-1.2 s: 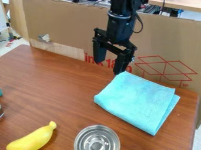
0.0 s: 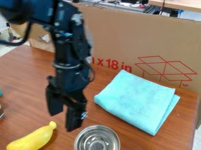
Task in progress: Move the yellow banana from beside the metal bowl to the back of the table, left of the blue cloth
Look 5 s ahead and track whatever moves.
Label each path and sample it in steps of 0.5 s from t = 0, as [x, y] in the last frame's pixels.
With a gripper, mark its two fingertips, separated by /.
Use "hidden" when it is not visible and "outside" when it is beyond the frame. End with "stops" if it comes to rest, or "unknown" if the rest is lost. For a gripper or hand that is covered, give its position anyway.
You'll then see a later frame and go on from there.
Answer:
yellow banana: [33, 139] [33, 139] [32, 140] [32, 141] [36, 139] [39, 111] [38, 81] [39, 75] [56, 71] [66, 74] [68, 74]
black robot gripper: [55, 114]/[72, 129] [38, 124]/[55, 139] [30, 131]/[46, 145] [28, 136]/[43, 149] [37, 133]/[50, 144] [41, 103]/[53, 113] [39, 73]/[52, 80] [39, 69]/[51, 73] [54, 66]/[66, 68] [63, 71]/[77, 72] [62, 60]/[80, 63]

